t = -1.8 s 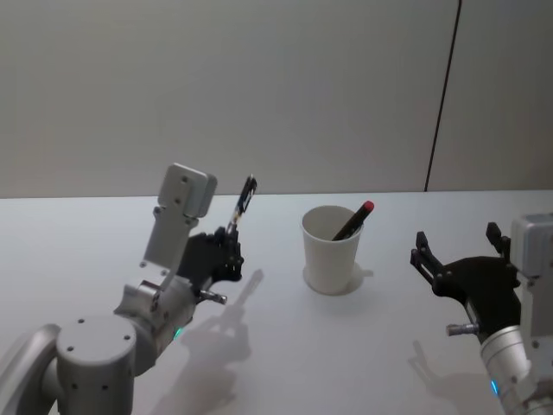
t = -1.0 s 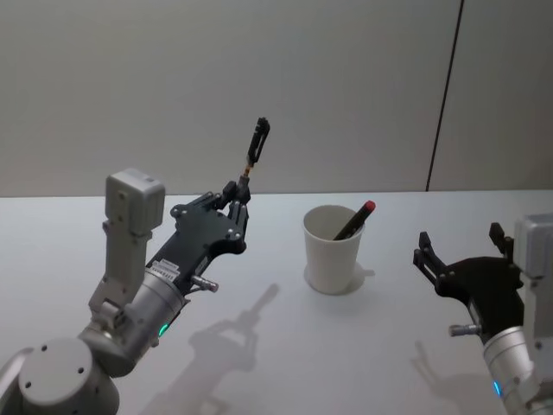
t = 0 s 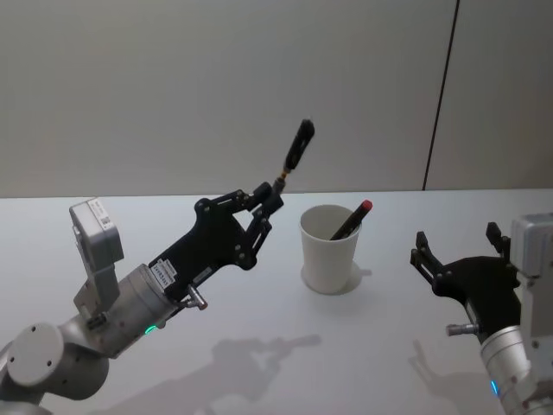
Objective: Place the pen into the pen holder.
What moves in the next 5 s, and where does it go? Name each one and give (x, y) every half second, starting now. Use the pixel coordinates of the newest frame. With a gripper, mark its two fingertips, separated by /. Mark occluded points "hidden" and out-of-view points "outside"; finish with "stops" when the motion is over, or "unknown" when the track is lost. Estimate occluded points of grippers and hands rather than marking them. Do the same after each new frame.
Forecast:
black pen with clip: (290, 160) (312, 191) (327, 238) (327, 267) (327, 284) (327, 287) stops
robot's left gripper: (271, 191)/(278, 198) (290, 212)/(294, 221) (304, 250)/(305, 261) (305, 275)/(304, 287) (304, 284)/(303, 296) stops
robot's right gripper: (422, 239)/(489, 228) (422, 239)/(489, 228) (422, 239)/(489, 228) (422, 239)/(489, 228) (422, 238)/(489, 228) (413, 241)/(478, 226) (400, 254)/(462, 231) (379, 276)/(437, 242) (350, 308)/(401, 259) (337, 334)/(382, 275) (341, 328)/(386, 269)

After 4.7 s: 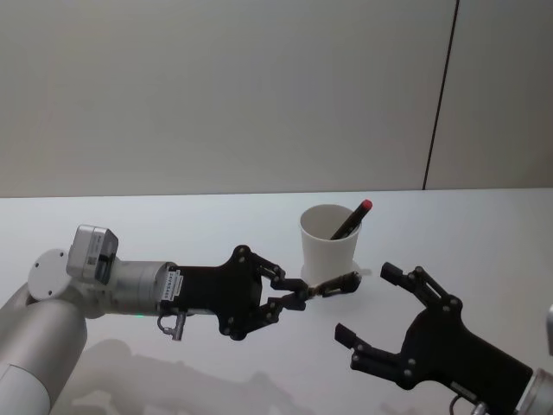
robot's left gripper: (303, 287)/(302, 299) (303, 287)/(302, 299) (303, 287)/(302, 299) (303, 287)/(302, 299) (303, 287)/(302, 299) (303, 287)/(302, 299) (303, 287)/(302, 299) (303, 286)/(302, 298) (303, 287)/(302, 299) (306, 282)/(303, 307) (310, 265)/(302, 326)
robot's right gripper: (338, 332)/(384, 272) (340, 328)/(383, 268) (330, 322)/(372, 262) (318, 317)/(360, 256) (306, 318)/(347, 255) (305, 309)/(342, 256) (316, 292)/(334, 267) (326, 284)/(333, 274) (328, 281)/(335, 271) stops

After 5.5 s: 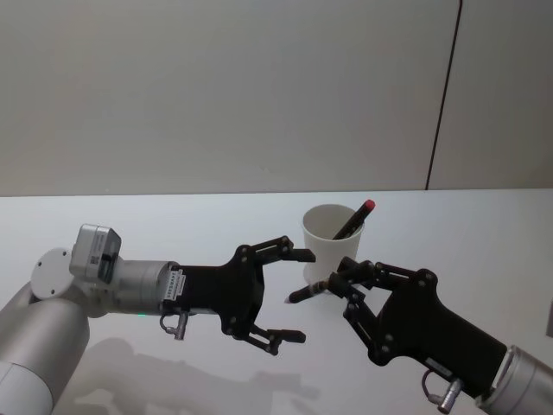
black pen with clip: (325, 285) (339, 279) (370, 265) (405, 238) (435, 204) (425, 185) (392, 185) (368, 189) (364, 190) (350, 192) (334, 214)
robot's right gripper: (331, 279)/(338, 269) (346, 274)/(353, 264) (375, 262)/(384, 253) (411, 233)/(421, 226) (441, 196)/(452, 191) (432, 173)/(442, 170) (385, 174)/(395, 171) (365, 178)/(374, 175) (366, 178)/(375, 174) (351, 176)/(360, 172) (331, 179)/(357, 169)

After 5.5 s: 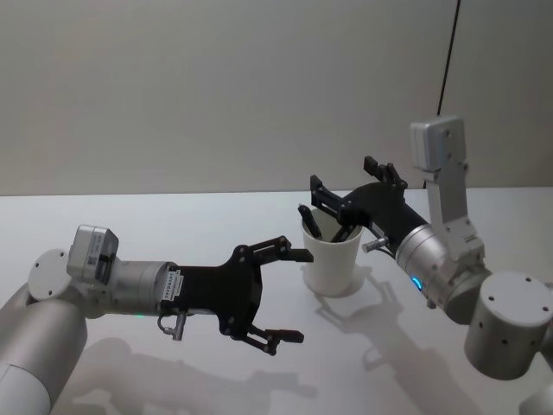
robot's left gripper: (310, 256)/(300, 333) (310, 256)/(300, 333) (310, 256)/(300, 333) (310, 256)/(300, 333) (310, 255)/(301, 332) (313, 237)/(311, 310) (315, 222)/(321, 289) (316, 211)/(330, 271) (313, 204)/(335, 259) (308, 201)/(337, 249) (299, 199)/(334, 243)
robot's right gripper: (316, 183)/(365, 163) (315, 180)/(367, 160) (321, 177)/(376, 154) (324, 175)/(380, 151) (327, 177)/(383, 154) (369, 207)/(426, 186) (412, 237)/(469, 219) (424, 247)/(482, 228) stops

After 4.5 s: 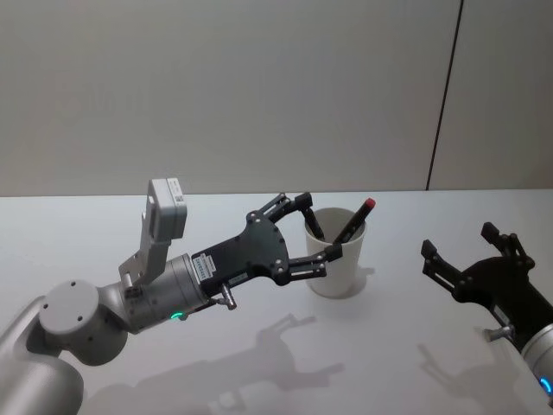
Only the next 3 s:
robot's left gripper: (308, 201)/(337, 249) (299, 199)/(334, 243) (287, 199)/(328, 238) (271, 200)/(317, 235) (253, 200)/(303, 232) (231, 200)/(286, 228) (227, 200)/(282, 228)

